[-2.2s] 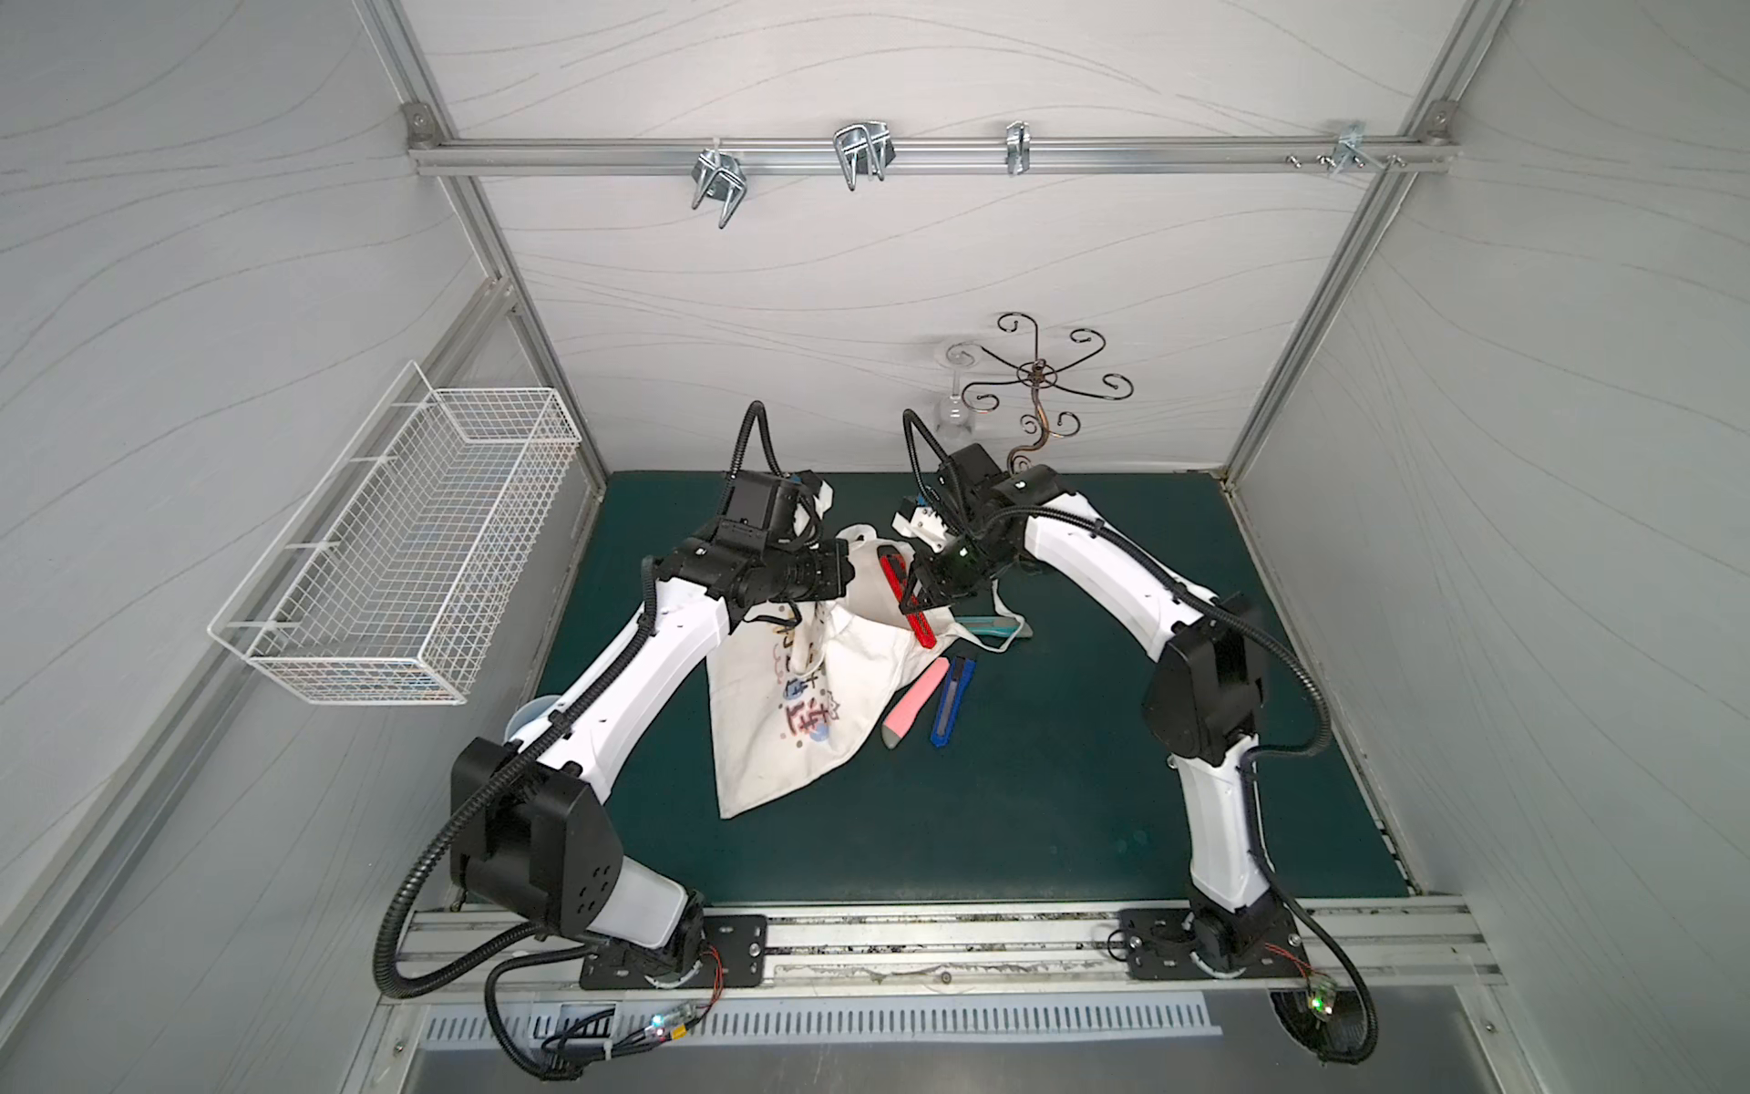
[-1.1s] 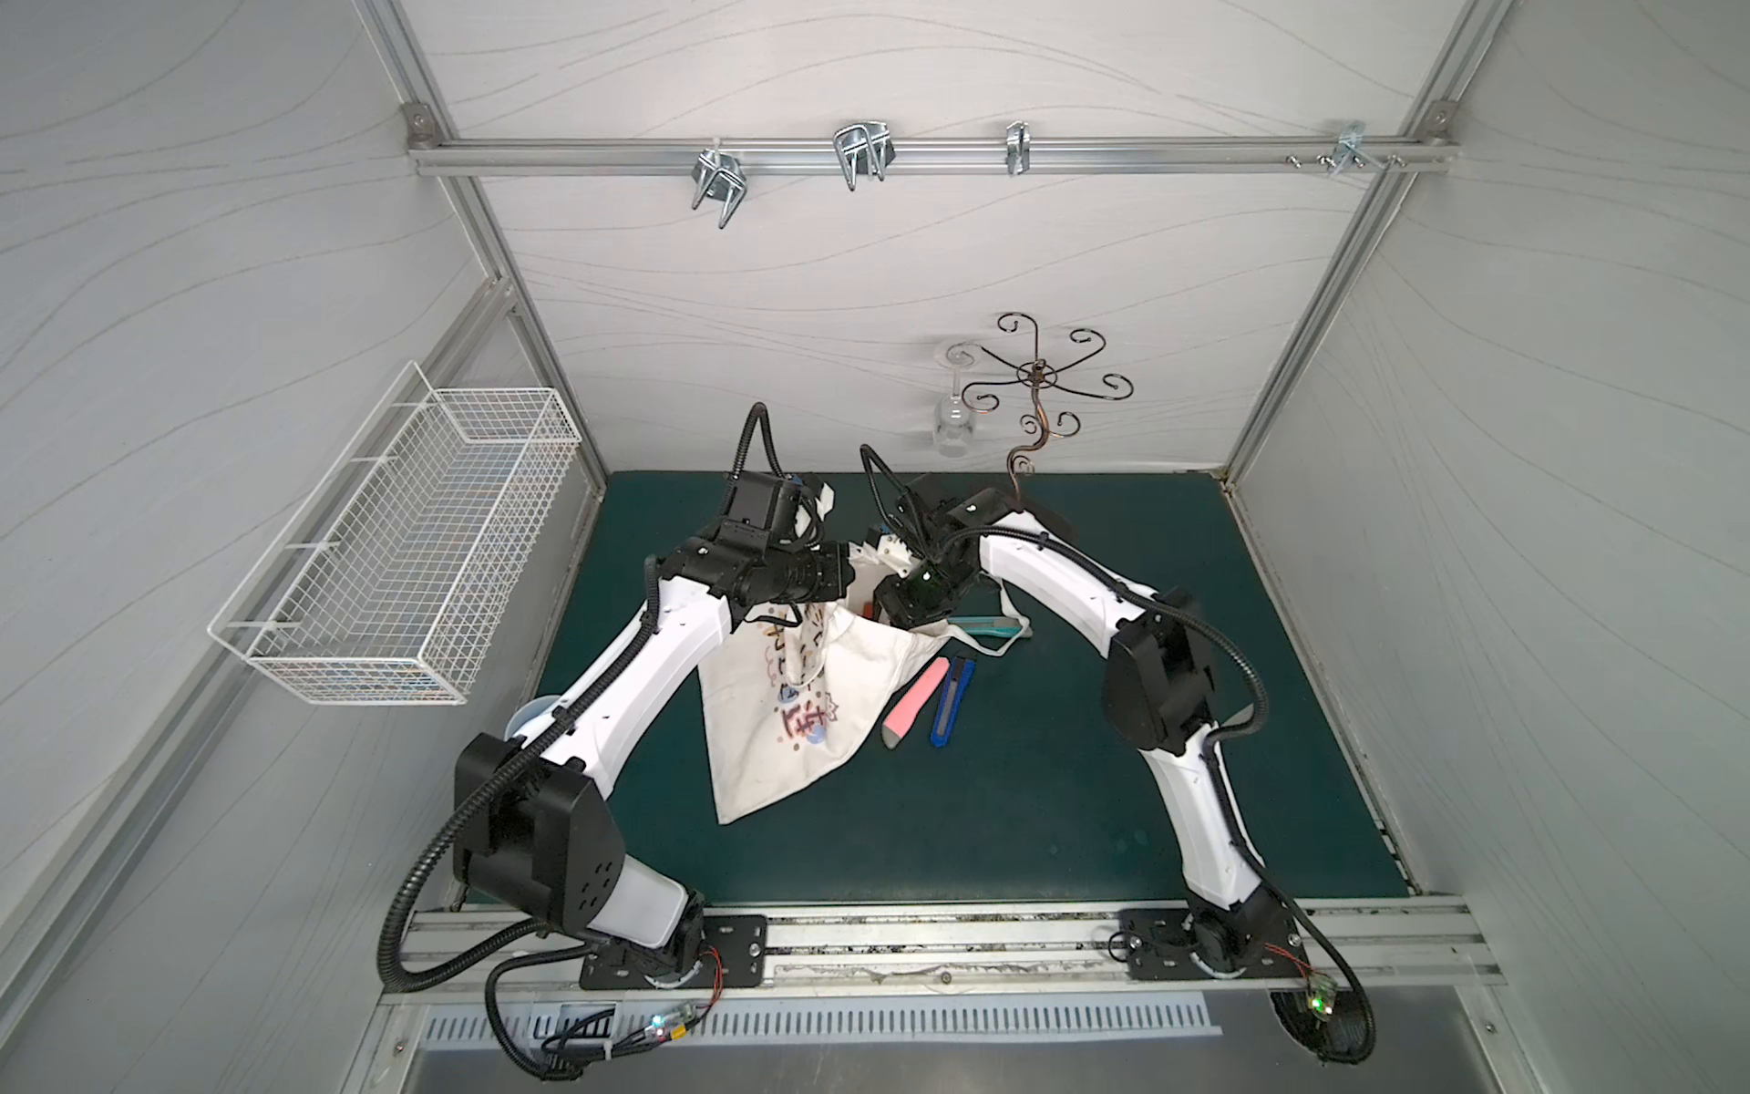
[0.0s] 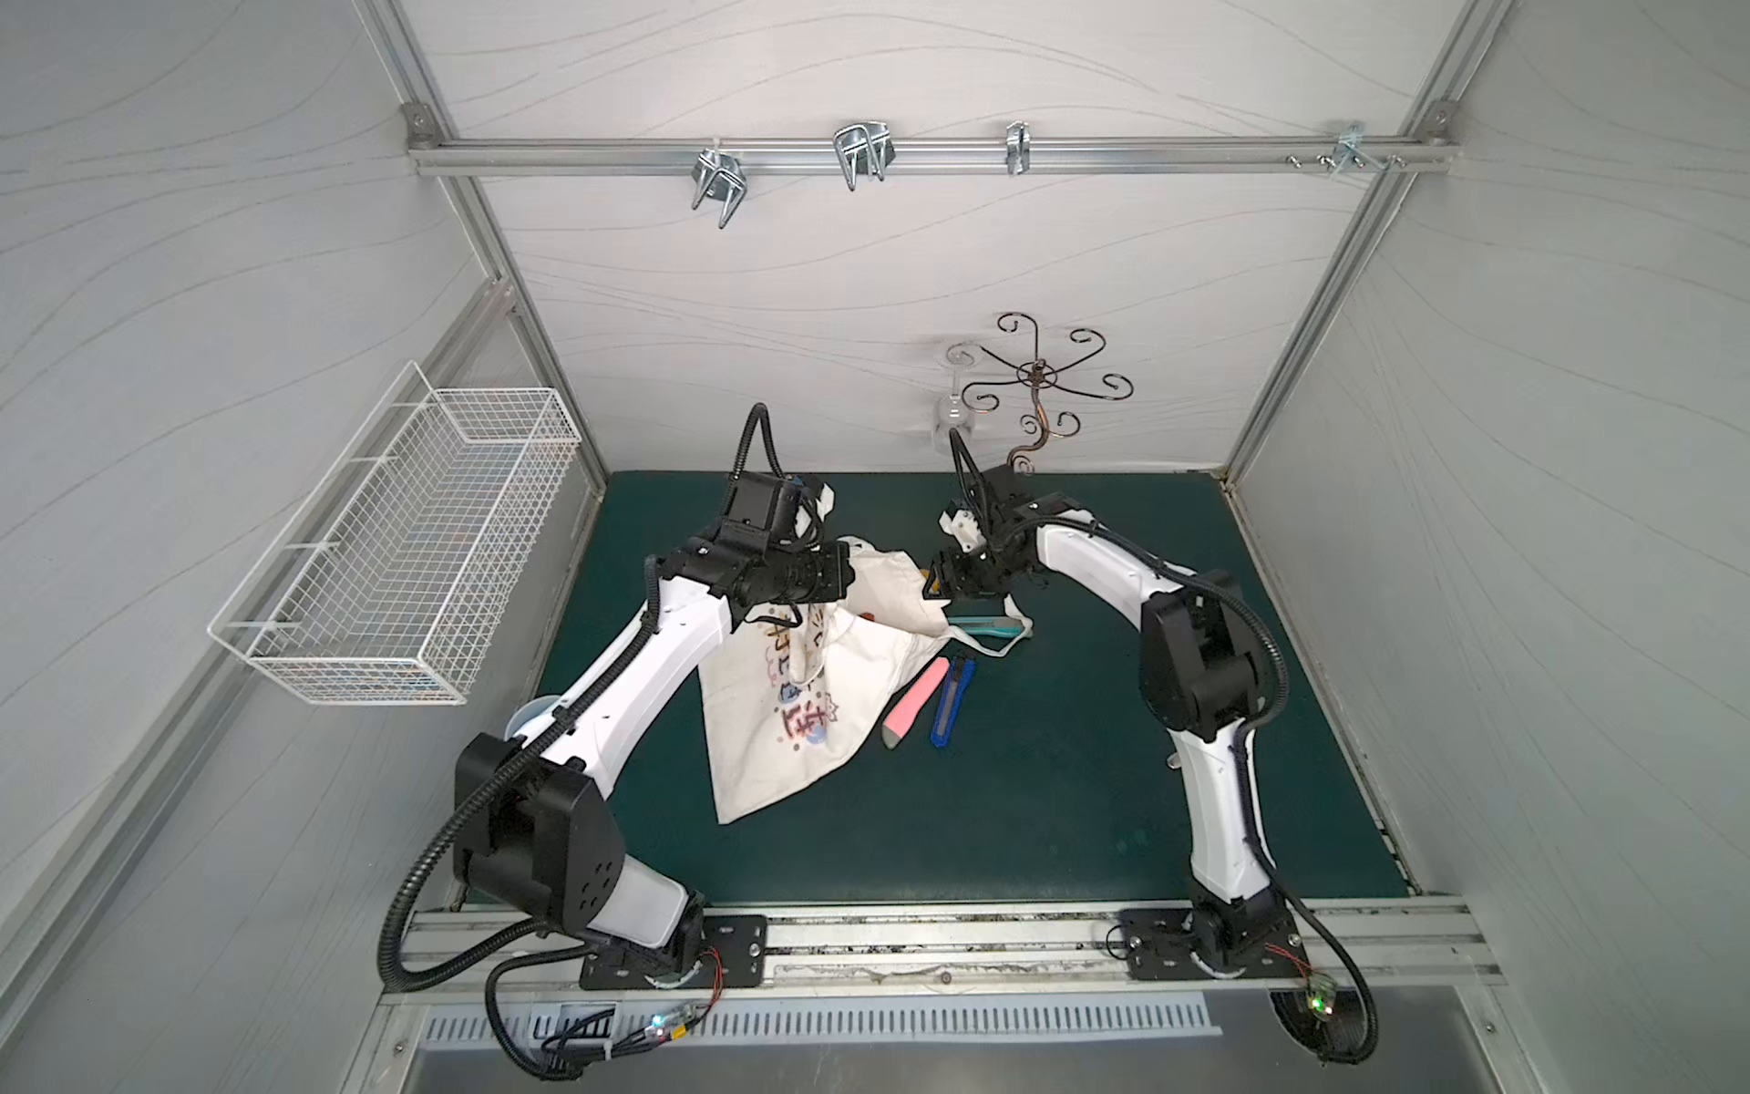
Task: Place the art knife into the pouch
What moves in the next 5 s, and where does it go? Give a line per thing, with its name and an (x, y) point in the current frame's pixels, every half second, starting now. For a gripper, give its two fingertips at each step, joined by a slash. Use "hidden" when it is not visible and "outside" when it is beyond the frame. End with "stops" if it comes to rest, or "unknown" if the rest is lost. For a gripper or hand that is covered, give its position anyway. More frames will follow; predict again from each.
blue art knife: (951, 703) (951, 703) (951, 703) (951, 703) (951, 703) (951, 703) (955, 705) (967, 719) (972, 732) (954, 688) (916, 641)
right gripper: (922, 588)/(938, 599) (927, 607)/(946, 618) (943, 636)/(967, 647) (939, 687)/(970, 695) (934, 704)/(967, 710) (937, 699)/(967, 703) (945, 700)/(966, 702) (957, 712)/(973, 710) (959, 728)/(974, 721) (941, 688)/(955, 678) (910, 639)/(924, 633)

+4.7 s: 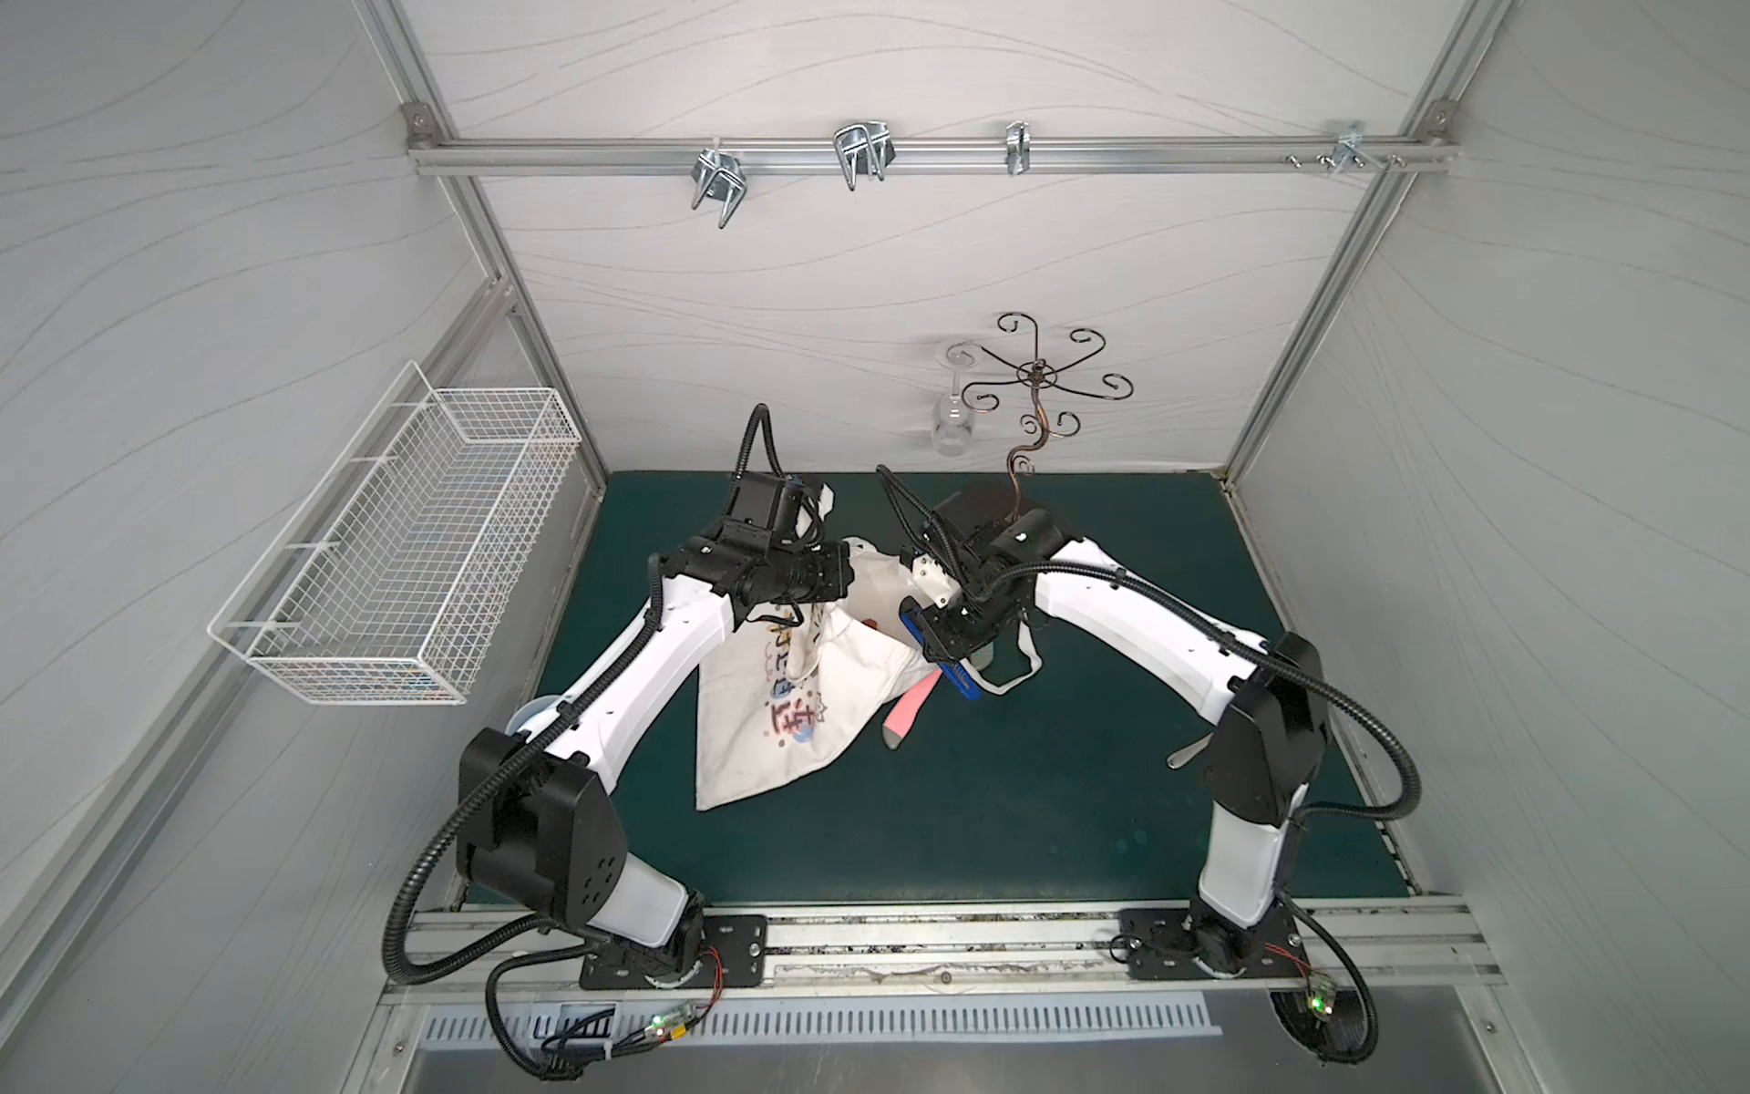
blue art knife: (941, 654) (900, 633) (859, 611) stops
right gripper: (930, 656)/(943, 645) (896, 628)/(911, 624) (863, 599)/(879, 603) (918, 611)/(941, 615) (965, 629)/(995, 632) (968, 635)/(998, 637) (973, 635)/(998, 635) (978, 635)/(998, 632) (974, 625)/(993, 622) (993, 652)/(1010, 645) (939, 629)/(953, 618)

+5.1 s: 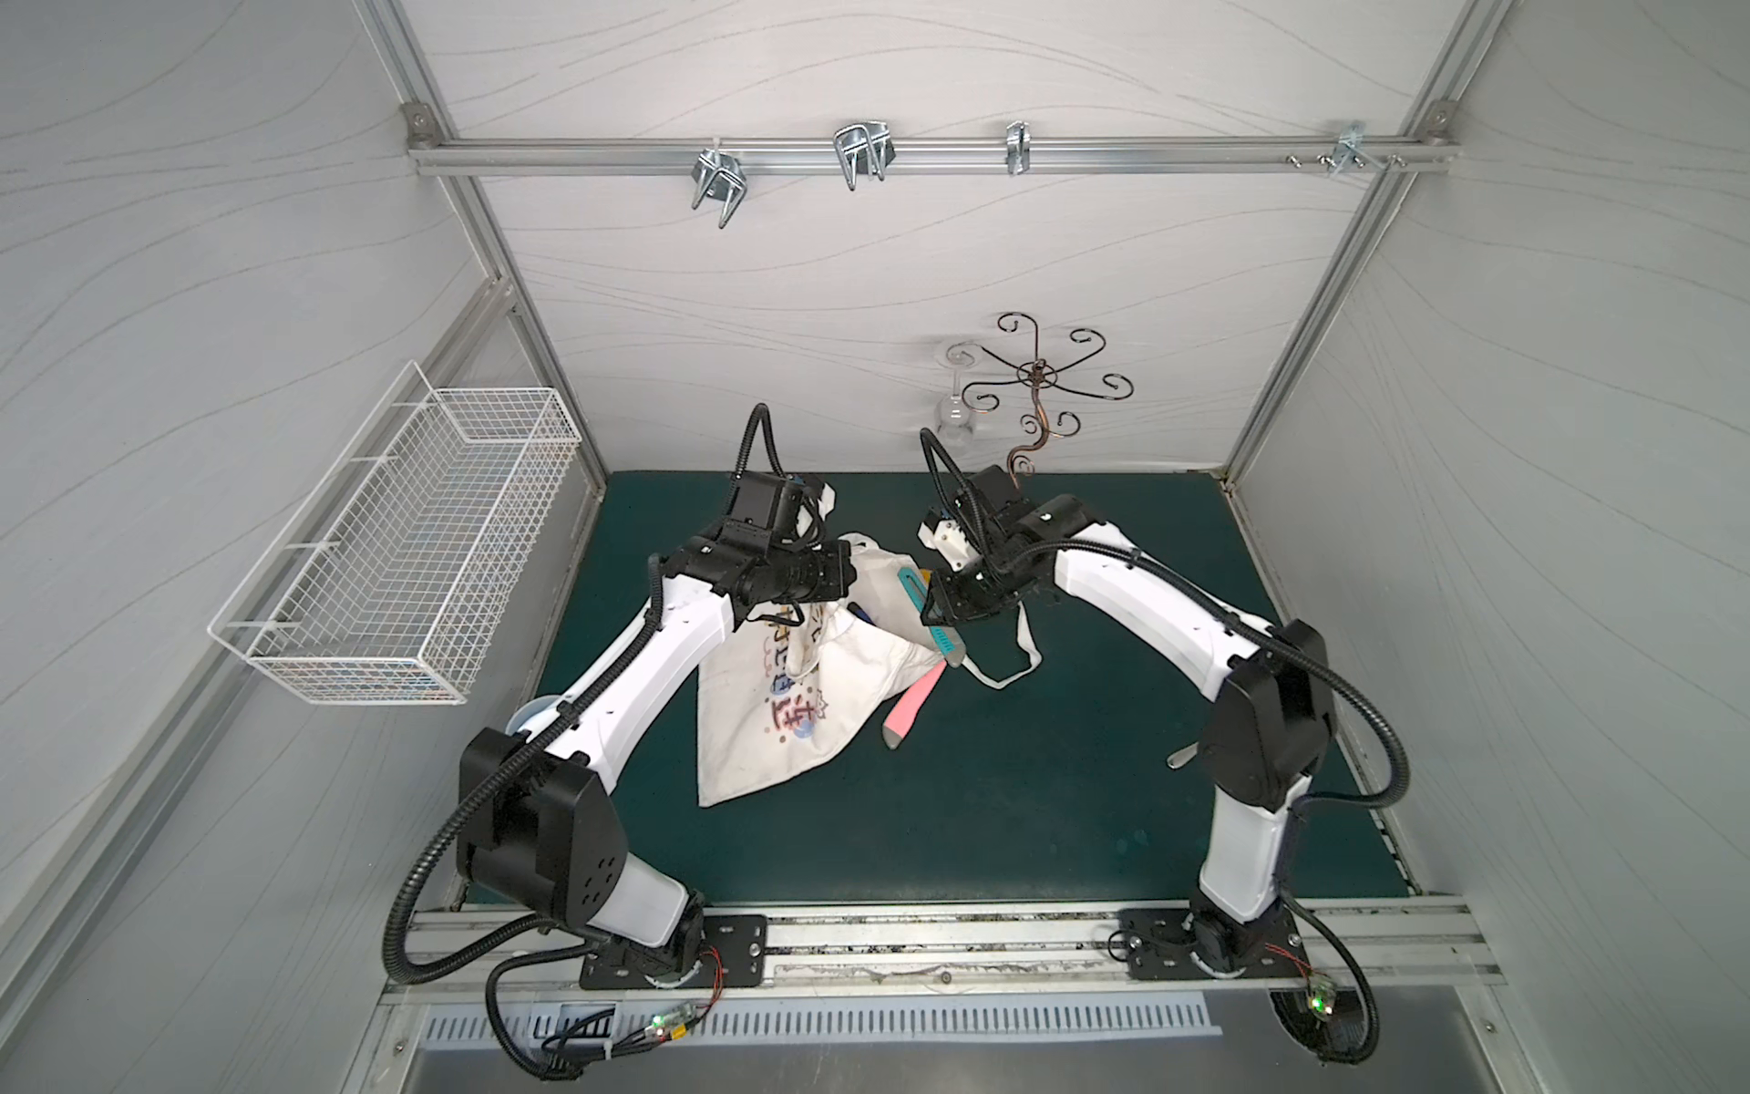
teal art knife: (932, 618) (888, 606) hidden hidden hidden hidden hidden hidden hidden hidden hidden
right gripper: (924, 621)/(938, 610) (875, 601)/(891, 596) (887, 592)/(900, 603) (936, 639)/(952, 658) (940, 692)/(969, 708) (916, 684)/(949, 703) (907, 676)/(940, 694) stops

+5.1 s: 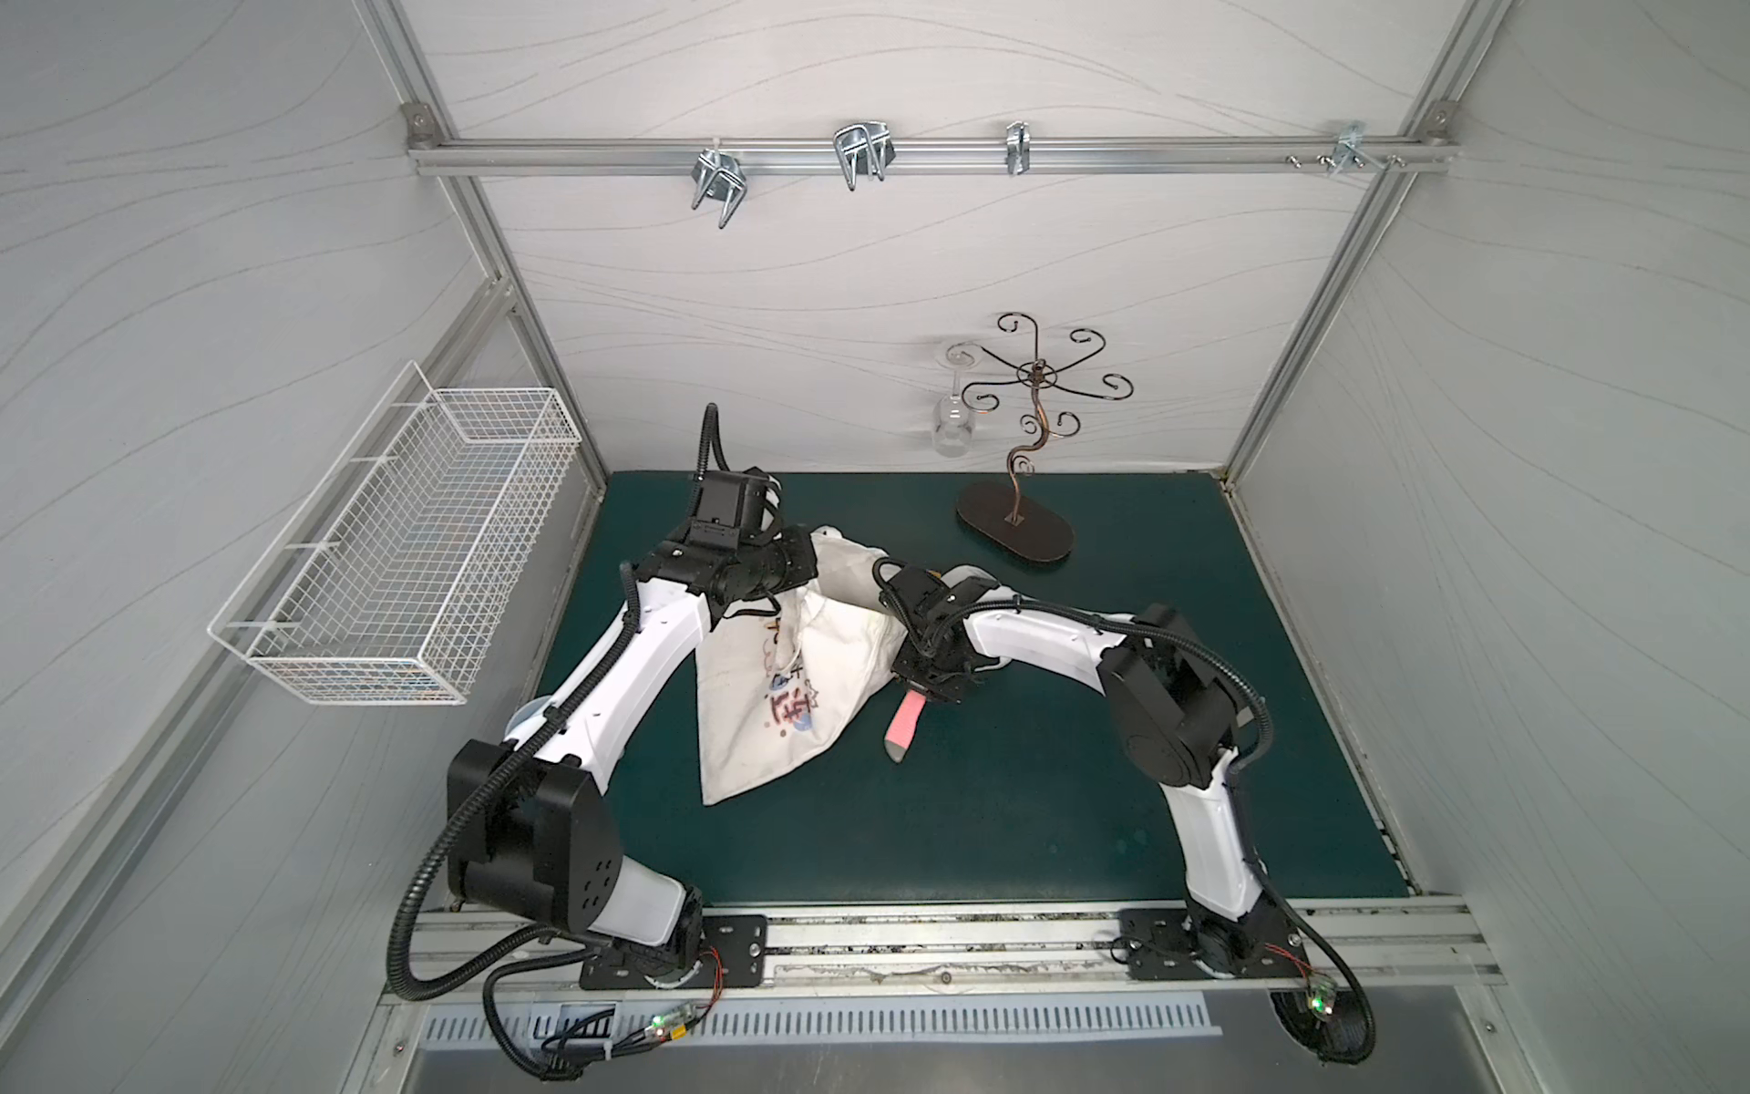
pink art knife: (911, 711) (942, 749) (949, 749) (949, 750) (951, 754) (956, 759) (943, 681) (920, 590) (883, 573) (861, 563) hidden
right gripper: (908, 686)/(927, 692) (938, 713)/(959, 719) (941, 678)/(969, 688) (946, 711)/(976, 718) (941, 727)/(976, 733) (947, 730)/(970, 732) (933, 660)/(954, 660) (908, 581)/(931, 581) (870, 572)/(894, 572) (864, 561)/(887, 565) (905, 550)/(924, 563)

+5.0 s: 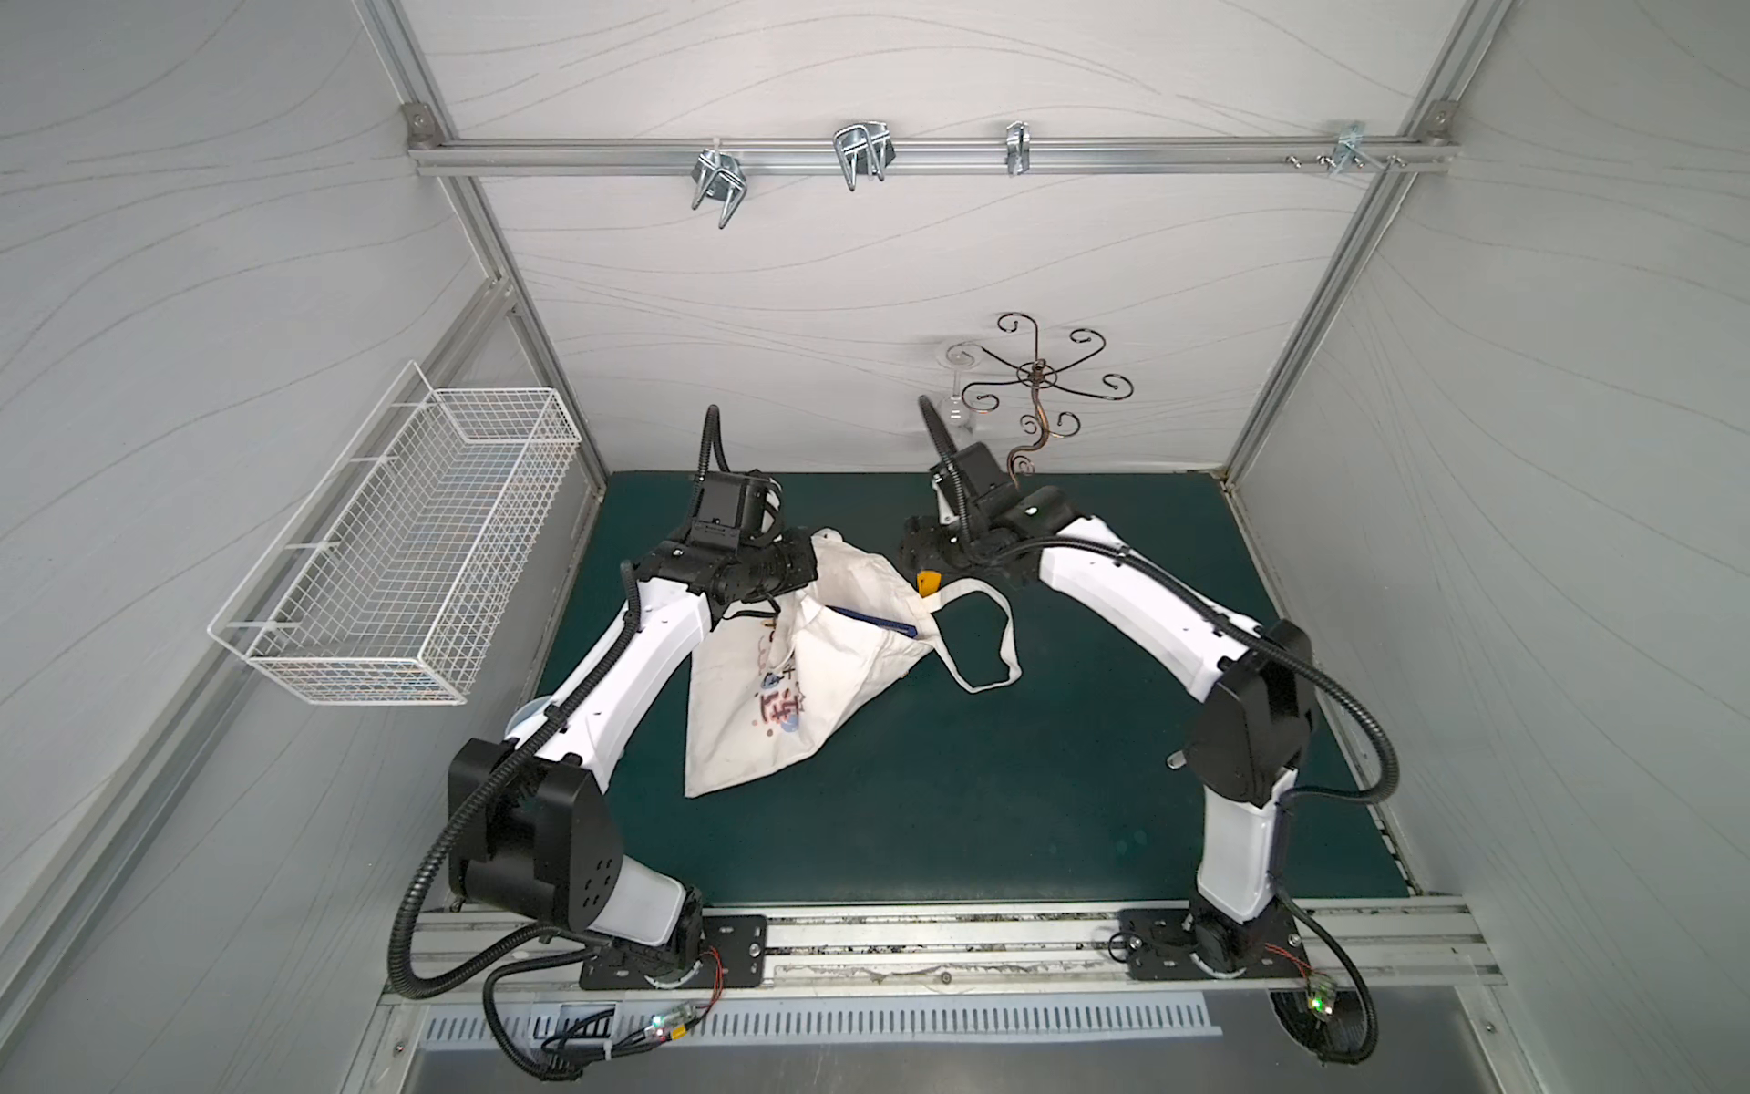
white printed cloth pouch: (798, 656) (798, 656) (798, 656) (794, 641) (821, 571) (836, 594) (847, 617) stops
blue art knife: (872, 621) (872, 621) (872, 621) (852, 617) (815, 580) hidden hidden hidden hidden hidden hidden
left gripper: (801, 588)/(809, 583) (801, 588)/(809, 583) (801, 588)/(809, 583) (793, 578)/(801, 573) (758, 543)/(766, 538) (750, 568)/(758, 562) (754, 592)/(762, 587) (753, 602)/(761, 597) stops
right gripper: (905, 550)/(924, 563) (916, 607)/(938, 618) (916, 629)/(938, 643) (895, 629)/(906, 635) (871, 544)/(879, 552) (887, 555)/(895, 563) (938, 543)/(951, 554) (997, 548)/(1017, 560) (960, 597)/(983, 607) (920, 604)/(945, 612) (914, 604)/(939, 610)

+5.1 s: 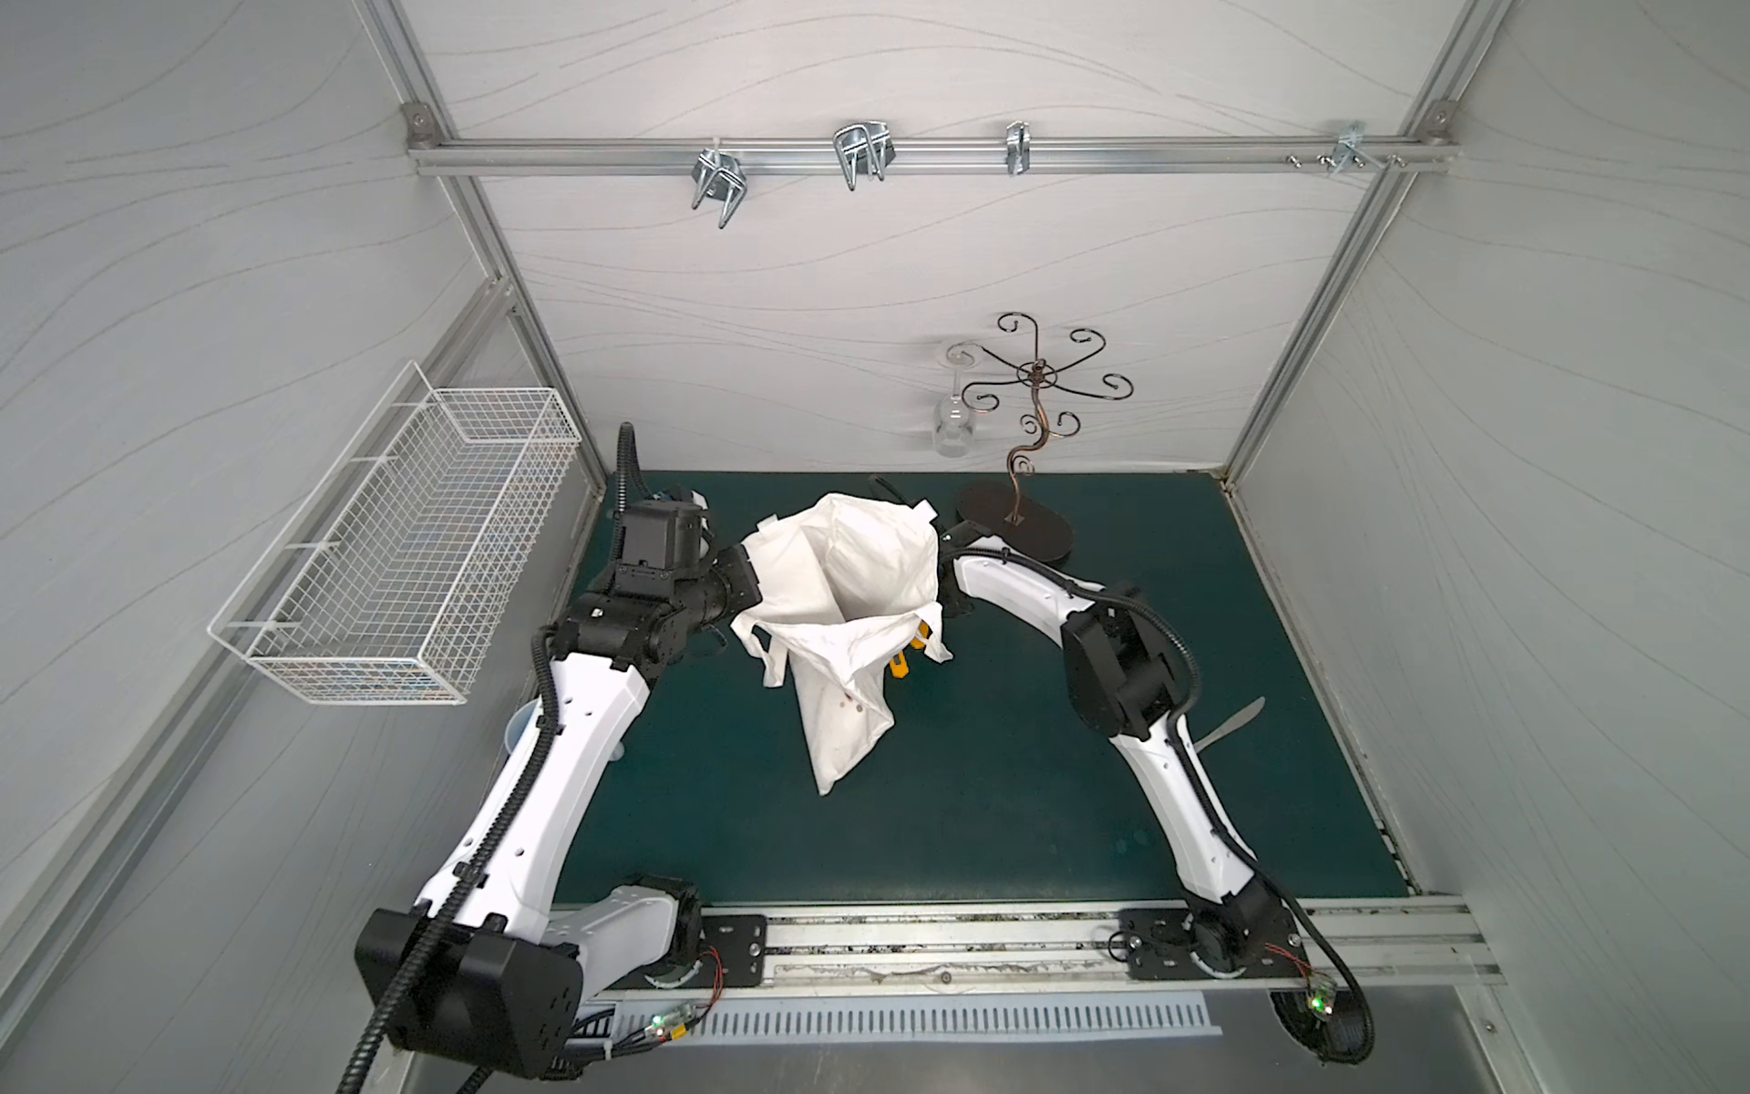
orange art knife with black tip: (924, 607) (956, 609) (1014, 626) (1004, 570) (908, 520) (850, 580) hidden hidden hidden (842, 622) (839, 629)
right gripper: (913, 604)/(938, 610) (948, 609)/(965, 611) (1003, 626)/(1022, 624) (998, 577)/(1017, 570) (903, 533)/(922, 525) (842, 585)/(859, 574) (919, 549)/(938, 571) (986, 603)/(1006, 619) (949, 640)/(973, 653) (909, 640)/(934, 650) (880, 640)/(908, 645)

